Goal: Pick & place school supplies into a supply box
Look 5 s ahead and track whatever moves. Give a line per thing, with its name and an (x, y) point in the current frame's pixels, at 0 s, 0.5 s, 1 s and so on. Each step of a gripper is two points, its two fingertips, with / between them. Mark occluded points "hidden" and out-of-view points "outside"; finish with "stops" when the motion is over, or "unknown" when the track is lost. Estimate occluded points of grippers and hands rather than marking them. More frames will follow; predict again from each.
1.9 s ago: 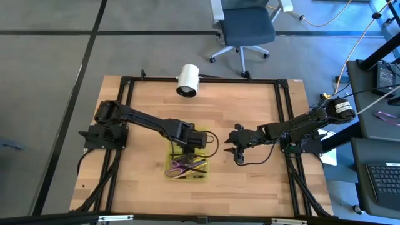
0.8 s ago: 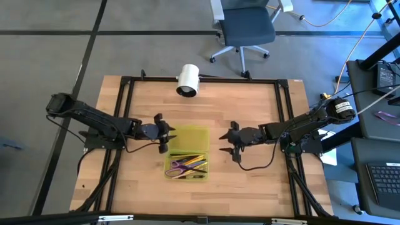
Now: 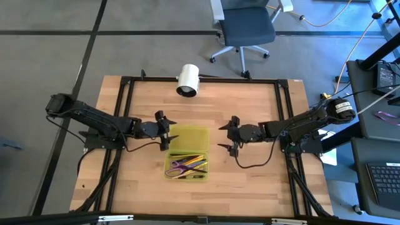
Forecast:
robot's left gripper: (177, 124)/(179, 135) (163, 133)/(164, 144) (161, 137)/(161, 148) (163, 135)/(163, 145) (165, 133)/(165, 143) (168, 134)/(169, 144) (169, 134)/(168, 145) (170, 134)/(169, 144) (172, 129)/(170, 140) (173, 125)/(172, 137) (173, 123)/(172, 135)
robot's right gripper: (218, 144)/(219, 130) (216, 145)/(218, 131) (212, 148)/(214, 135) (212, 147)/(214, 135) (212, 147)/(214, 134) (212, 147)/(214, 134) (211, 147)/(213, 134) (208, 146)/(209, 132) (206, 145)/(206, 131) stops

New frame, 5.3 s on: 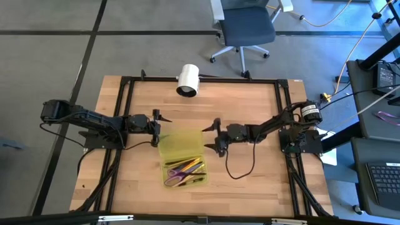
yellow-green supply box: (182, 158) (183, 163) (184, 168) (184, 169) (184, 169) (185, 169) (186, 173) (188, 176) (189, 178) (187, 179) (188, 175)
purple-handled scissors: (181, 177) (185, 183) (190, 186) (191, 186) (191, 186) (191, 186) (190, 186) (190, 185) (189, 185) (187, 184) (187, 181)
robot's left gripper: (173, 123)/(172, 134) (176, 123)/(175, 135) (179, 132)/(176, 145) (179, 136)/(176, 149) (179, 136)/(176, 149) (179, 139)/(175, 151) (179, 146)/(174, 159) (188, 155)/(182, 167) (191, 164)/(185, 175) (189, 167)/(183, 179) (189, 167)/(185, 179)
robot's right gripper: (204, 145)/(202, 131) (204, 147)/(200, 134) (203, 141)/(204, 127) (221, 167)/(218, 152) (221, 196)/(217, 182) (215, 199)/(214, 184) (213, 196)/(213, 181) (211, 191)/(210, 176) (209, 182)/(209, 167) (205, 177)/(205, 162) (205, 174)/(205, 159)

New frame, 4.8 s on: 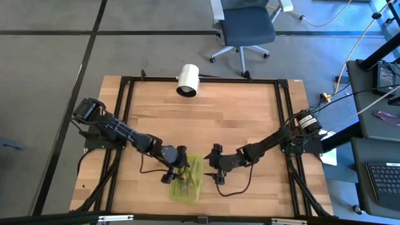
yellow-green supply box: (187, 179) (190, 171) (190, 163) (190, 156) (190, 151) stops
purple-handled scissors: (186, 184) (189, 176) (190, 168) (191, 160) (191, 154) stops
robot's left gripper: (189, 168)/(184, 179) (191, 160)/(189, 172) (192, 140)/(194, 151) (192, 139)/(194, 150) (193, 138)/(193, 150) (184, 138)/(181, 150) (170, 118)/(168, 130) (162, 117)/(160, 128) (159, 121)/(156, 132) stops
robot's right gripper: (204, 174)/(204, 159) (211, 174)/(211, 160) (212, 172)/(212, 157) (212, 172)/(212, 158) (213, 175)/(212, 159) (221, 169)/(217, 153) (238, 148)/(233, 134) (244, 143)/(239, 129) (254, 141)/(248, 126) (260, 144)/(253, 129) (263, 149)/(254, 134)

